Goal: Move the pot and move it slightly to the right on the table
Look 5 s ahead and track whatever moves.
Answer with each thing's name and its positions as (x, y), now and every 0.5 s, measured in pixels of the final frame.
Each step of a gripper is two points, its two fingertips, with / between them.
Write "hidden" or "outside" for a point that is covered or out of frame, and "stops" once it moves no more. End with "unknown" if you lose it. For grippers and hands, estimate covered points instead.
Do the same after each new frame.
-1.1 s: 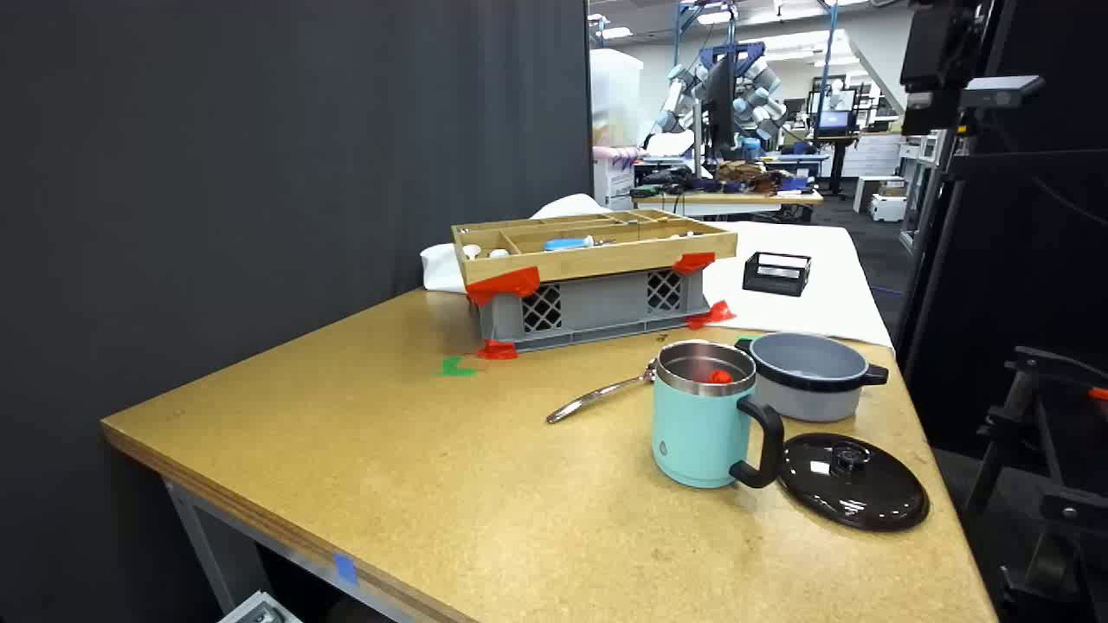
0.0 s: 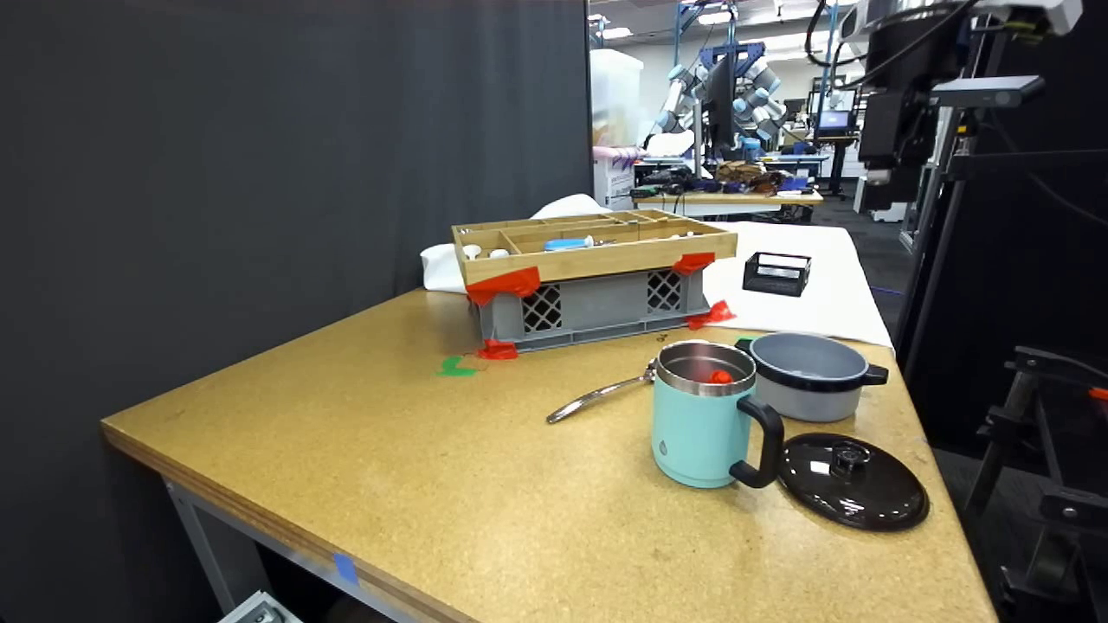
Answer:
grey pot with black handles: (809, 376) (809, 376) (809, 376) (809, 376) (809, 376) (792, 351) (795, 311) (795, 303) (793, 308) (790, 314) (772, 326)
gripper: (901, 199)/(880, 207) (863, 271)/(835, 278) (845, 321)/(819, 334) (833, 354)/(810, 370) (816, 363)/(806, 371) (806, 346)/(805, 347) (812, 301)/(810, 301) (837, 315)/(835, 315) (825, 320)/(822, 321) (831, 321)/(828, 321) (809, 335)/(803, 335)

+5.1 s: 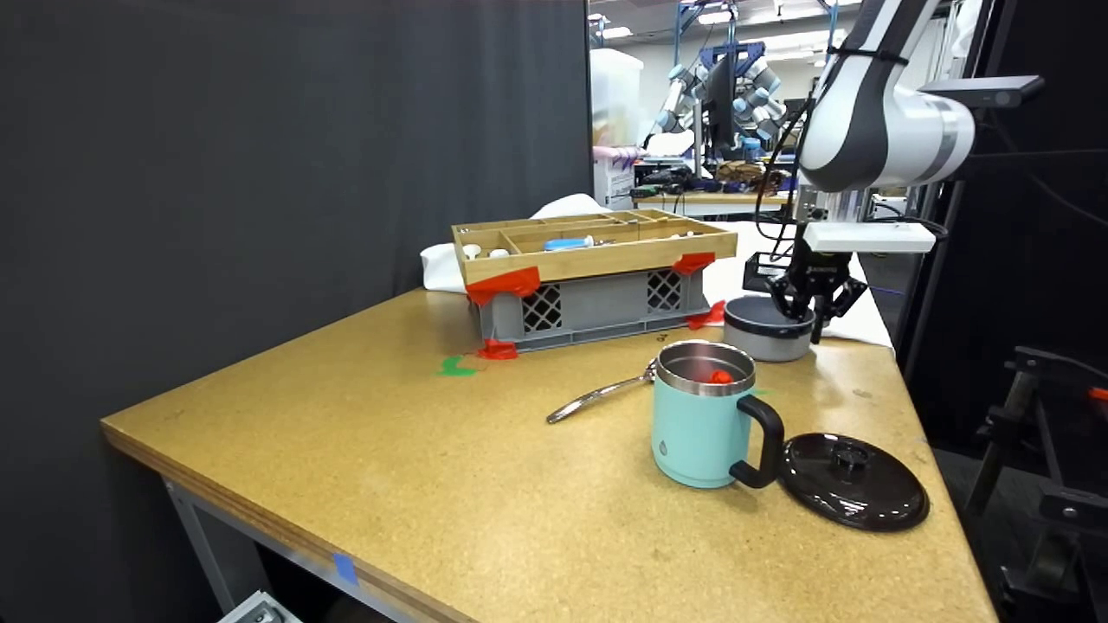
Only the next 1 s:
gripper: (812, 340)/(797, 340) (828, 336)/(782, 336) (838, 314)/(779, 313)

